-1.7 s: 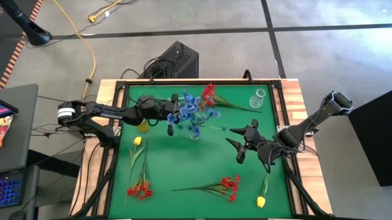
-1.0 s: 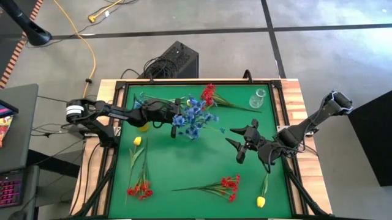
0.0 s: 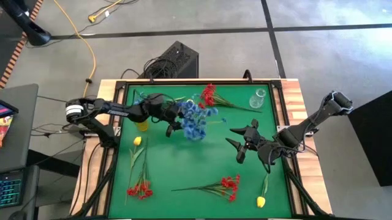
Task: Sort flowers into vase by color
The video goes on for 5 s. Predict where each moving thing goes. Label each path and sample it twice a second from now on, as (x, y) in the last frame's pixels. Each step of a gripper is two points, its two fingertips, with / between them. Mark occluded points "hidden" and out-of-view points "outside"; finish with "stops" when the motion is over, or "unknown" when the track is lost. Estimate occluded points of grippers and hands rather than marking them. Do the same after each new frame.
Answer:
blue flower bunch: (196, 120) (196, 120) (196, 119) (197, 119) (197, 119) (197, 119) (197, 119) (197, 119) (197, 119) (192, 117) (184, 114)
clear glass vase: (195, 131) (195, 131) (195, 131) (195, 131) (195, 131) (195, 131) (195, 131) (195, 131) (195, 131) (192, 130) (187, 129)
robot's left gripper: (193, 121)/(191, 128) (189, 123)/(187, 130) (176, 119)/(175, 125) (169, 111)/(168, 119) (168, 124)/(166, 132) (163, 142)/(160, 151) (167, 172)/(164, 180) (183, 180)/(182, 187) (187, 172)/(187, 179) (168, 138)/(168, 144) (160, 100)/(160, 105)
robot's right gripper: (225, 138)/(230, 130) (225, 139)/(229, 131) (225, 139)/(229, 131) (225, 140)/(230, 131) (224, 144)/(228, 135) (226, 153)/(227, 145) (228, 172)/(229, 163) (238, 192)/(236, 182) (240, 187)/(240, 176) (238, 183)/(238, 173) (239, 177)/(240, 167)

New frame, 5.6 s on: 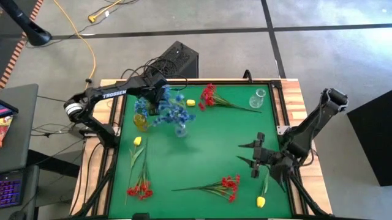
blue flower bunch: (154, 105) (154, 105) (154, 105) (154, 105) (154, 105) (154, 108) (154, 96) (156, 74) (171, 67) (193, 85) (200, 90)
robot's left gripper: (159, 100)/(159, 105) (147, 85)/(147, 90) (149, 78)/(150, 83) (158, 95)/(158, 100) (161, 101)/(161, 105) (159, 107)/(159, 109) (161, 93)/(161, 93) (158, 64)/(158, 64) (167, 46)/(167, 47) (196, 74)/(196, 74) (201, 82)/(201, 82)
robot's right gripper: (236, 156)/(238, 146) (238, 142)/(241, 133) (235, 135)/(239, 125) (232, 133)/(235, 124) (232, 134)/(235, 124) (231, 135)/(234, 125) (232, 129)/(235, 118) (236, 98)/(242, 87) (232, 79)/(239, 70) (222, 76)/(223, 74) (214, 72)/(214, 73)

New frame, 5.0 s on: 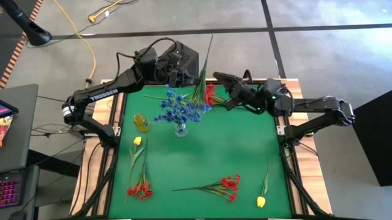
blue flower bunch: (200, 90) (200, 92) (200, 93) (200, 95) (198, 92) (229, 105) (246, 152) (218, 173) (190, 144) (187, 135) (184, 126)
robot's left gripper: (201, 82)/(201, 82) (201, 84)/(201, 84) (201, 85)/(201, 85) (201, 85)/(201, 85) (195, 62)/(193, 65) (168, 41)/(168, 47) (157, 72)/(159, 80) (158, 76)/(161, 83) (161, 81)/(165, 87) stops
robot's right gripper: (214, 72)/(214, 73) (207, 67)/(207, 68) (205, 69)/(205, 69) (204, 71)/(204, 71) (212, 66)/(212, 66) (223, 88)/(223, 88) (227, 140)/(227, 140) (200, 153)/(200, 153) (183, 134)/(183, 134) (182, 128)/(182, 128) (183, 122)/(183, 122)

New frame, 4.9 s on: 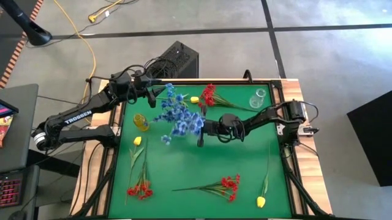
blue flower bunch: (175, 111) (176, 109) (177, 108) (178, 108) (178, 108) (179, 108) (181, 108) stops
blue flower bunch: (184, 127) (182, 123) (180, 119) (179, 116) (179, 117) (183, 119) stops
robot's left gripper: (161, 82)/(165, 88) (161, 82)/(165, 89) (161, 83)/(165, 89) (161, 83)/(165, 89) (161, 83)/(165, 89) (161, 84)/(165, 90) (161, 84)/(165, 90) (158, 82)/(162, 88) (151, 81)/(156, 87) (151, 87)/(155, 93) (152, 89)/(156, 95)
robot's right gripper: (182, 123)/(182, 123) (183, 120)/(183, 120) (183, 119)/(183, 119) (184, 121)/(184, 121) (184, 123)/(184, 121) (183, 126)/(184, 121) (189, 127)/(191, 119) (199, 130)/(200, 122) (211, 131)/(212, 123) (222, 127)/(224, 119) (228, 113)/(230, 106)

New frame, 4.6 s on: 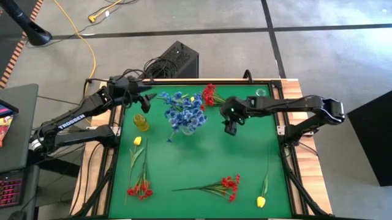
red flower bunch: (219, 100) (219, 100) (219, 100) (219, 105) (218, 100) (220, 91) (238, 70) (256, 59) (258, 62) (259, 62) (259, 66)
robot's right gripper: (222, 122)/(225, 115) (230, 113)/(232, 106) (236, 111)/(238, 104) (237, 110)/(239, 104) (237, 110)/(237, 108) (233, 103)/(233, 103) (247, 88)/(247, 88) (256, 77)/(256, 77) (255, 82)/(255, 82) (258, 81)/(259, 80) (257, 84)/(260, 82)

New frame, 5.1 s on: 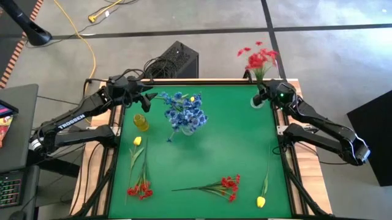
red flower bunch: (217, 188) (217, 188) (217, 188) (217, 188) (217, 188) (217, 188) (217, 188) (217, 188) (221, 181) (225, 167) (226, 161)
robot's left gripper: (153, 88)/(157, 94) (153, 87)/(157, 93) (154, 88)/(157, 94) (154, 90)/(158, 96) (155, 90)/(158, 97) (157, 94)/(160, 101) stops
robot's right gripper: (257, 85)/(261, 83) (260, 92)/(268, 87) (252, 103)/(258, 97) (239, 143)/(241, 136) (218, 182)/(218, 172) (202, 195)/(202, 184) (202, 192)/(203, 182) (204, 195)/(204, 185) (210, 189)/(210, 189) (219, 169)/(218, 168) (222, 167)/(218, 162)

